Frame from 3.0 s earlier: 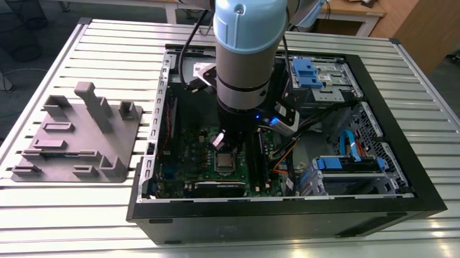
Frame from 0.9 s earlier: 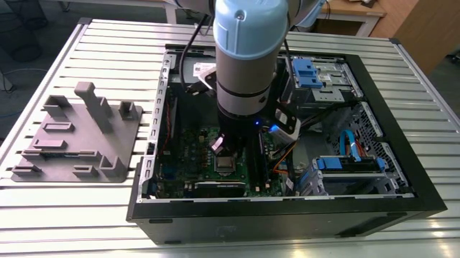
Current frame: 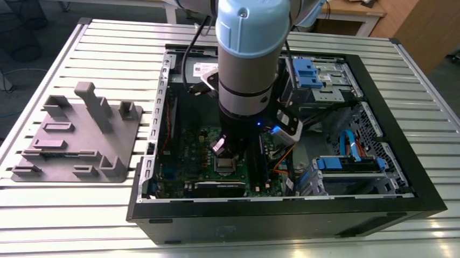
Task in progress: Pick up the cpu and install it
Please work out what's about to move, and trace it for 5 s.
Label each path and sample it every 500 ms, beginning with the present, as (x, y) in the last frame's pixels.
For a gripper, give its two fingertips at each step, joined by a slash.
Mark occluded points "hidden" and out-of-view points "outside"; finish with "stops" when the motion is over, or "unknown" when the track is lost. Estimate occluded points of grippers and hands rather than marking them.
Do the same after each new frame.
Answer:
gripper: (242, 163)/(242, 163) (242, 164)/(242, 164) (242, 166)/(242, 166) (242, 167)/(242, 167) (242, 168)/(241, 168) (242, 168)/(241, 169) (242, 170)/(242, 170) stops

